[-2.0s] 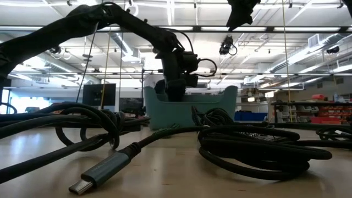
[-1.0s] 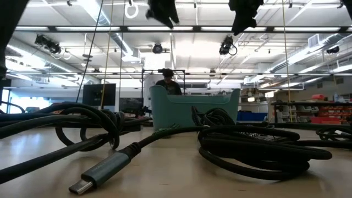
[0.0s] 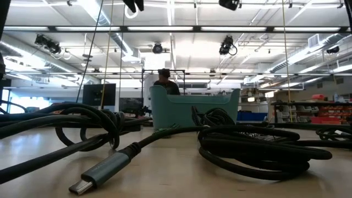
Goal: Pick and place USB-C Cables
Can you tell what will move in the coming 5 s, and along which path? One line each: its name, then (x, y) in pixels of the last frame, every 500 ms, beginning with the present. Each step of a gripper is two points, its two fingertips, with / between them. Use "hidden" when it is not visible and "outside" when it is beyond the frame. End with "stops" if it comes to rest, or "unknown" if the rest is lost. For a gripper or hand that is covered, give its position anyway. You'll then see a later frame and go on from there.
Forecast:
black cable with red strap: (337, 135) (337, 135) (337, 135) (336, 135) (336, 135) (327, 126) (285, 64) (243, 47) (210, 49) (188, 62) (184, 76)
robot's left gripper: (134, 13)/(142, 11) (136, 11)/(140, 11) (131, 12)/(134, 13) (129, 16)/(132, 17) (129, 17)/(132, 18) (129, 17)/(132, 18) (129, 17)/(132, 18) (129, 17)/(133, 17) (128, 18)/(134, 17) (130, 15)/(136, 14) (130, 15)/(136, 14)
robot's right gripper: outside/(221, 2) (264, 1)/(267, 13) (297, 34)/(315, 42) outside outside outside (279, 58)/(281, 59) (244, 56)/(245, 57) (204, 47)/(204, 47) (187, 74)/(187, 75) (189, 83)/(188, 84)

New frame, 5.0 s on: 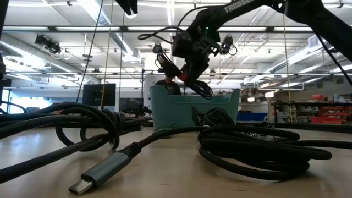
black cable with red strap: (184, 76) (193, 93) hidden hidden hidden hidden hidden hidden hidden hidden hidden
robot's left gripper: (130, 15)/(136, 14) (130, 15)/(136, 14) (130, 15)/(136, 14) (130, 15)/(136, 14) (130, 15)/(136, 14) (131, 13)/(137, 12) (128, 24)/(135, 23) (128, 69)/(146, 64) (152, 101)/(170, 90) (156, 121)/(172, 113) (159, 138)/(177, 130)
robot's right gripper: (189, 83)/(188, 84) (198, 98)/(198, 98) (213, 117)/(212, 118) (208, 109)/(205, 113) (201, 67)/(201, 74) (211, 44)/(211, 50) (239, 17)/(243, 20) (248, 5)/(252, 8) (243, 7)/(246, 9) (241, 8)/(243, 11) (236, 9)/(238, 12)

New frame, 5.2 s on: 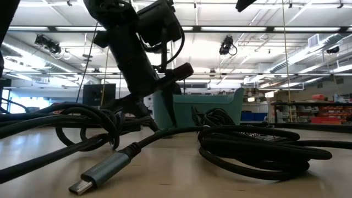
green bundled cable: (167, 131) (161, 130) (129, 56) (160, 21) (174, 52) (188, 83) (191, 96) hidden hidden hidden hidden
robot's left gripper: (157, 139)/(173, 132) (153, 135)/(154, 134) (125, 57)/(125, 56) (154, 25)/(154, 24) (175, 69)/(175, 69) (182, 92)/(182, 92) (178, 96)/(178, 96) (177, 114)/(177, 114) (178, 112)/(178, 112) (191, 80)/(192, 80) (170, 71)/(172, 70)
robot's right gripper: (236, 10)/(238, 12) (236, 10)/(238, 12) (236, 10)/(238, 13) (235, 10)/(239, 13) (229, 6)/(233, 9) (229, 6)/(233, 9) (229, 6)/(233, 9) (229, 6)/(233, 9) (229, 7)/(233, 10) (230, 7)/(233, 10) (228, 29)/(231, 31)

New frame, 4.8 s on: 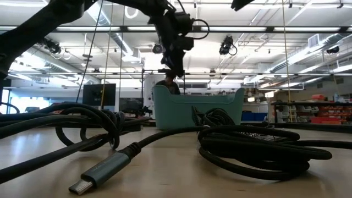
teal plastic bin: (199, 109) (199, 109) (199, 109) (197, 108) (196, 107) (195, 109) (194, 107) (190, 106) stops
robot's left gripper: (181, 76)/(182, 75) (157, 59)/(159, 58) (147, 18)/(149, 16) outside outside stops
robot's right gripper: (231, 10)/(235, 12) (214, 59)/(216, 62) (204, 89)/(205, 90) (204, 95)/(204, 96) (204, 94)/(203, 96) (202, 87)/(201, 89) (204, 94)/(204, 96) (202, 95)/(202, 95) (203, 93)/(203, 93) (205, 93)/(203, 94) (208, 100)/(206, 101)

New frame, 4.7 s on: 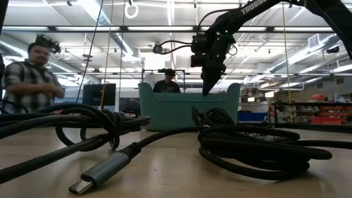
teal plastic bin: (189, 108) (189, 108) (187, 108) (180, 107) (172, 105) stops
black coiled cable with grey plug: (231, 153) (231, 153) (231, 153) (232, 154) (237, 157) (242, 161) stops
dark braided cable: (213, 123) (213, 123) (212, 123) (205, 124) (198, 125) stops
robot's left gripper: outside outside outside outside outside outside outside (130, 22)/(132, 21) (85, 53)/(88, 54) (84, 69)/(88, 68) (90, 77)/(94, 75)
robot's right gripper: (204, 94)/(203, 95) (210, 103)/(208, 103) (207, 102)/(207, 102) (200, 100)/(200, 100) (198, 98)/(198, 98) (199, 103)/(199, 104) (186, 81)/(186, 82) (187, 48)/(187, 49) (220, 30)/(222, 31) outside (234, 39)/(234, 39)

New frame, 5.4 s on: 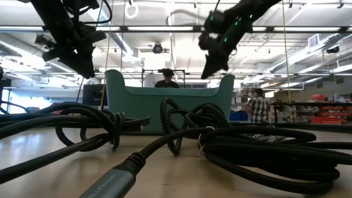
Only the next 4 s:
teal plastic bin: (170, 106) (168, 106) (167, 106) (167, 106) (172, 106) (178, 106) (184, 106) (191, 106) (191, 106)
robot's left gripper: (89, 78)/(94, 77) (89, 78)/(94, 77) (89, 78)/(94, 77) (85, 79)/(90, 78) (87, 85)/(92, 85) (116, 99)/(120, 97) (122, 96)/(125, 95) (122, 96)/(124, 94) (134, 51)/(136, 49)
robot's right gripper: (202, 79)/(202, 79) (199, 98)/(199, 98) (208, 100)/(208, 100) (223, 47)/(223, 47) outside outside outside outside outside

